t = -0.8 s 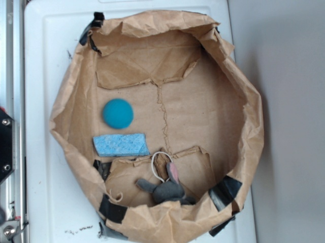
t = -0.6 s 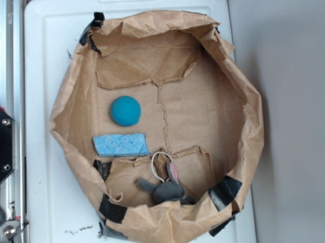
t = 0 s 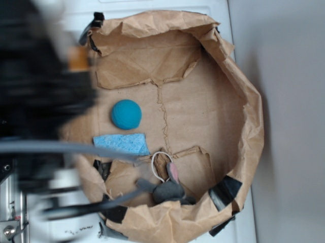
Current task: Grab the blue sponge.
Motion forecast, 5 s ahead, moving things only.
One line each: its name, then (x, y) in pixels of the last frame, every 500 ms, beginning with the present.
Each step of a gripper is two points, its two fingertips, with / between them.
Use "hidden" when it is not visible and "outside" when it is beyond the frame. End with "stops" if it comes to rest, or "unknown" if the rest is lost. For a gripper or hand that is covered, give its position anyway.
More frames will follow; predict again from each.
blue sponge: (121, 145) (121, 145) (121, 145) (121, 145) (121, 145) (121, 145) (119, 139) (115, 135) stops
teal ball: (126, 114) (120, 118) (120, 116) (120, 116) (120, 116) (120, 116) (120, 116) hidden (107, 104) (106, 103) (106, 102)
black robot gripper: (63, 84)/(58, 147) (119, 81)/(110, 135) (141, 81)/(129, 129) (150, 84)/(136, 130) (151, 90)/(137, 135) (151, 97)/(137, 142) (151, 105)/(138, 142) (148, 106)/(137, 134) (145, 96)/(135, 127) (145, 89)/(136, 127) (140, 94)/(136, 132)

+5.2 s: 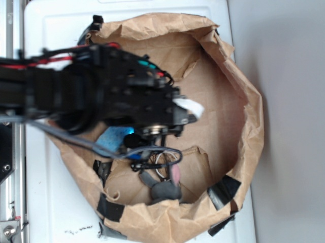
blue sponge: (115, 136) (104, 140) (107, 145) (107, 145) (107, 145) (107, 145) (107, 145) (107, 145) (107, 145) hidden hidden
teal ball: hidden hidden hidden hidden hidden hidden hidden (110, 103) (112, 104) (116, 106) (121, 107)
black robot gripper: (136, 96)/(133, 135) (120, 87)/(117, 129) (122, 68)/(116, 116) (98, 83)/(98, 128) (90, 90)/(101, 135) (101, 99)/(121, 139) (105, 106)/(126, 144) (100, 106)/(118, 146) (108, 119)/(123, 154) (112, 127)/(125, 159) (115, 130)/(126, 156)

